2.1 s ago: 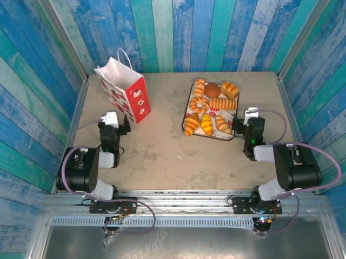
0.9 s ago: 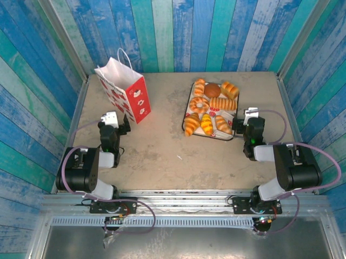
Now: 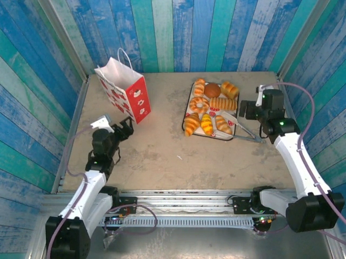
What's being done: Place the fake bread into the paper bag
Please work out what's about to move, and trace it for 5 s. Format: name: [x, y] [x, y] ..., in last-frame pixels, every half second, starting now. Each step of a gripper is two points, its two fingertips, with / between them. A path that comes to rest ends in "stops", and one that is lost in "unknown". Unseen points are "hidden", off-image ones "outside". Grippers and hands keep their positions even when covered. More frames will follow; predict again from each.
red and white paper bag: [125, 91] [125, 91] [125, 91] [125, 91] [125, 91] [125, 91] [125, 88] [124, 85] [141, 97] [148, 102] [152, 103]
robot's left gripper: [117, 124]/[130, 118] [139, 136]/[152, 130] [140, 116]/[156, 114] [139, 69]/[160, 70] [133, 71]/[152, 71] [128, 73]/[144, 72] [132, 72]/[138, 71] [138, 73]/[138, 73] [140, 79]/[141, 79] [145, 86]/[145, 86] [148, 88]/[159, 89]
robot's right gripper: [242, 104]/[264, 105] [241, 128]/[260, 128] [244, 131]/[261, 129] [245, 126]/[263, 126] [246, 127]/[264, 127] [244, 129]/[262, 129] [244, 130]/[262, 130] [244, 130]/[262, 130] [249, 125]/[268, 125] [249, 128]/[269, 128] [245, 134]/[263, 131]

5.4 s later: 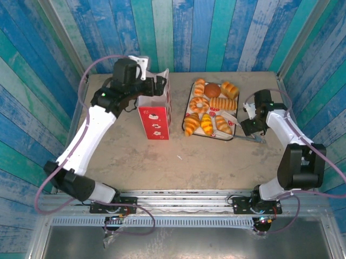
metal tongs with white tips: [238, 131] [238, 131] [237, 131] [235, 130] [237, 117] [234, 95] [234, 83] [233, 81] stops
robot's left gripper: [146, 79]/[166, 81] [128, 72]/[151, 76] [124, 71]/[147, 74] [121, 71]/[144, 73] [120, 69]/[143, 72] [148, 73]/[164, 76] [196, 85]/[208, 87] [216, 90]/[226, 91] [223, 88]/[228, 89] stops
robot's right gripper: [245, 131]/[260, 126] [242, 131]/[253, 125] [240, 132]/[247, 129] [243, 133]/[245, 132] [245, 123]/[246, 122] [238, 101]/[240, 101] [233, 92]/[234, 93] stops

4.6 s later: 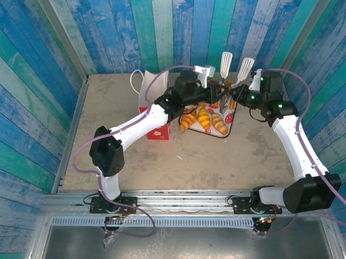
metal tongs with white tips: [232, 81] [231, 81] [219, 84] [208, 78] [199, 79] [196, 78] [199, 76] stops
robot's left gripper: [224, 89]/[228, 90] [224, 90]/[227, 91] [216, 92]/[219, 93] [202, 81]/[205, 81] [196, 86]/[198, 84] [195, 84]/[197, 83] [198, 84]/[200, 83] [202, 87]/[203, 86] stops
robot's right gripper: [230, 92]/[231, 92] [230, 92]/[231, 93] [235, 89]/[246, 92] [240, 92]/[259, 93] [218, 98]/[237, 89] [206, 105]/[225, 93] [207, 109]/[225, 98] [212, 104]/[231, 96] [205, 99]/[223, 91] [202, 92]/[218, 86] [201, 91]/[211, 87]

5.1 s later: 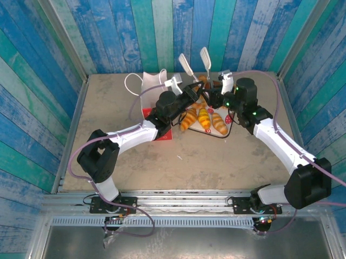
metal tongs with white tips: [201, 75] [205, 74] [222, 77] [225, 93] [225, 104] [225, 111] [226, 114] [224, 118] [220, 119] [217, 120] [216, 120]
robot's left gripper: [202, 85]/[203, 83] [204, 87]/[208, 84] [194, 79]/[204, 77] [150, 57]/[164, 54] [112, 70]/[125, 64] [109, 98]/[126, 93] [115, 110]/[129, 105] [127, 110]/[137, 104] [136, 104]/[146, 98] stops
robot's right gripper: [201, 91]/[210, 88] [206, 88]/[213, 86] [222, 91]/[230, 90] [227, 105]/[237, 103] [227, 113]/[237, 111] [226, 120]/[235, 119] [227, 124]/[236, 123] [226, 126]/[235, 125] [223, 128]/[232, 127] [216, 128]/[225, 127] [215, 128]/[222, 127]

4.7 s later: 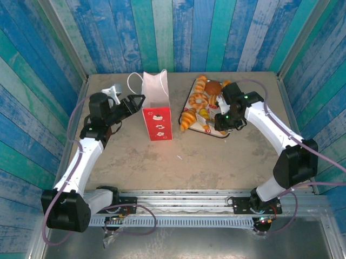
metal tongs with white tips: [216, 120] [216, 120] [216, 120] [219, 118] [205, 102] [190, 86] [175, 82] [167, 92] [170, 99] [172, 102] [172, 101]
yellow striped bread roll: [204, 119] [204, 119] [204, 119] [207, 114] [188, 90] [170, 67] [152, 60] [146, 74] [152, 85] [156, 89] [155, 99]
robot's left gripper: [136, 102]/[144, 97] [136, 102]/[144, 97] [136, 102]/[142, 98] [136, 101]/[141, 98] [137, 100]/[140, 98] [137, 98]/[141, 96] [140, 95]/[143, 93] stops
robot's right gripper: [215, 129]/[224, 127] [215, 129]/[222, 127] [217, 129]/[223, 128] [219, 126]/[224, 125] [220, 111]/[225, 110] [209, 89]/[214, 88] [178, 99]/[181, 96] [172, 104]/[176, 102] [177, 113]/[181, 111] [179, 114]/[184, 112] [178, 114]/[185, 111]

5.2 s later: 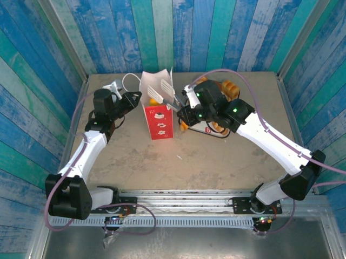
metal tongs with white tips: [172, 101] [169, 98] [182, 77] [221, 92] [231, 120] [229, 124] [228, 126] [229, 126] [225, 112] [212, 92] [185, 82]
pale striped oval bread: [219, 124] [219, 124] [219, 124] [219, 124] [219, 124] [219, 124] [219, 124] [220, 123] [215, 101] [197, 70] [164, 58]
robot's left gripper: [139, 95]/[141, 93] [139, 96]/[143, 93] [134, 91]/[143, 87] [112, 92]/[129, 89] [109, 96]/[126, 92] [109, 96]/[126, 92] [109, 96]/[126, 92] [109, 97]/[126, 92] [113, 97]/[130, 93] [128, 97]/[140, 92] [137, 95]/[145, 91]
robot's right gripper: [178, 114]/[185, 111] [176, 111]/[183, 107] [187, 89]/[194, 85] [226, 107]/[235, 106] [232, 131]/[240, 130] [230, 133]/[238, 132] [229, 135]/[236, 134] [229, 136]/[235, 135] [228, 123]/[233, 123] [217, 105]/[222, 103] [187, 100]/[191, 97]

